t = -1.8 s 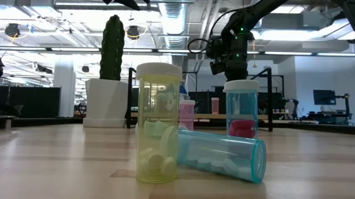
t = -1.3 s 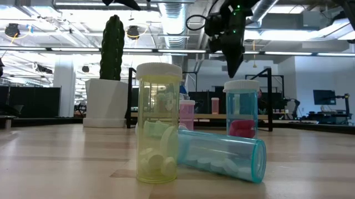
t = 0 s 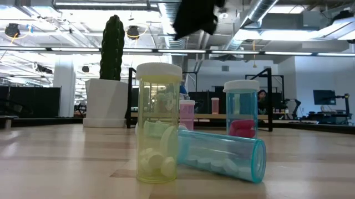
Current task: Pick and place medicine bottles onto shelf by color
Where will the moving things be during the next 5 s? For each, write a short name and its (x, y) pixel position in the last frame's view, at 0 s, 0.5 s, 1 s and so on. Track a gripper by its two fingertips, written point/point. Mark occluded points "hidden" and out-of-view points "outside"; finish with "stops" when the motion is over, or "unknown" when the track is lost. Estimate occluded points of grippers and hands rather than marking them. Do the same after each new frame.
pink pill bottle with white cap: (186, 116) (184, 115) (183, 114) (181, 114) (182, 114) (182, 114) (188, 104) (197, 87) (202, 95) (198, 103) (201, 103)
robot's right gripper: (177, 31)/(180, 42) (189, 72)/(192, 80) (191, 109)/(192, 109) (188, 119)/(189, 117) (182, 117)/(185, 116) (181, 117)/(182, 116) (182, 93)/(183, 94) (196, 84)/(199, 85) (199, 92)/(202, 92) (197, 101)/(199, 101) (201, 102)/(203, 102)

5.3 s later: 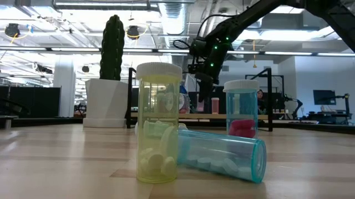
robot's right gripper: (199, 102)/(201, 101) (199, 101)/(201, 101) (196, 100)/(198, 100) (198, 101)/(200, 101) (195, 106)/(197, 106) (196, 107)/(199, 107) (199, 87)/(202, 88) (212, 63)/(214, 67) (224, 27)/(223, 37) (247, 16)/(237, 41) outside/(251, 25)

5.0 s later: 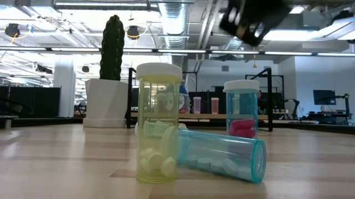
blue bottle with red pills: (242, 113) (242, 113) (242, 113) (242, 113) (242, 113) (242, 113) (239, 111) (227, 101) (214, 83) (212, 83) (208, 88)
robot's left gripper: outside outside outside outside outside outside outside outside outside outside (113, 3)/outside
robot's right gripper: outside/(251, 25) outside/(246, 45) (265, 33)/(223, 62) (255, 54)/(215, 79) (249, 78)/(216, 95) (261, 128)/(228, 132) (255, 125)/(232, 129) (240, 108)/(227, 113) (217, 78)/(210, 83) (210, 82)/(212, 84) (204, 86)/(209, 88)

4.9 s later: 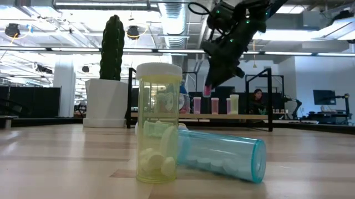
blue bottle with red pills: (208, 87) (206, 94) (204, 101) (202, 104) stops
robot's left gripper: outside (120, 13)/(133, 6) (121, 20)/(133, 15) (121, 24)/(132, 20) (121, 25)/(132, 21) (121, 25)/(132, 21) (121, 26)/(132, 21) (121, 25)/(132, 18) (78, 5)/outside outside outside
robot's right gripper: (205, 86)/(210, 88) (204, 97)/(208, 98) (201, 101)/(206, 102) (199, 106)/(203, 107) (198, 106)/(202, 106) (196, 103)/(203, 104) (194, 80)/(201, 82) (194, 61)/(196, 67) (185, 35)/(187, 47) outside/(155, 19) outside/(160, 11)

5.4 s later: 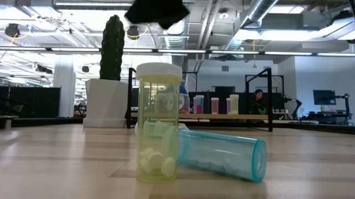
yellow bottle with white pills: (158, 123) (158, 123) (158, 123) (159, 120) (167, 99) (190, 60) (210, 82) (200, 95) (185, 98) (177, 102) (176, 103)
teal bottle with white pills: (215, 153) (215, 153) (215, 153) (217, 153) (226, 152) (229, 152) stops
robot's left gripper: outside outside outside outside outside outside outside (113, 17)/(128, 11) (114, 24)/(128, 19) stops
robot's right gripper: outside/(136, 19) (161, 5)/(130, 49) (169, 85)/(136, 108) (172, 97)/(147, 112) (173, 74)/(163, 86) (190, 57)/(188, 64) (206, 79)/(209, 81) (193, 93)/(196, 95) (184, 92)/(188, 94) (175, 102)/(180, 103) (173, 103)/(178, 104)

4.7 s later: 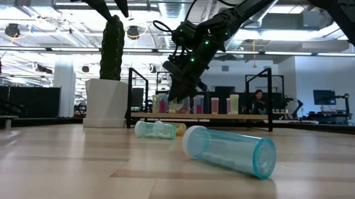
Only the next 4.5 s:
robot's left gripper: (113, 23)/(127, 19) (113, 24)/(126, 19) (112, 24)/(126, 19) (104, 22)/(116, 17) outside outside outside outside stops
robot's right gripper: (171, 102)/(177, 104) (174, 104)/(181, 106) (183, 80)/(192, 85) (209, 74)/(213, 80) (181, 43)/(174, 51) (174, 72)/(170, 75) (172, 115)/(166, 111) (166, 116)/(160, 112) (174, 120)/(167, 117) (180, 141)/(173, 136)

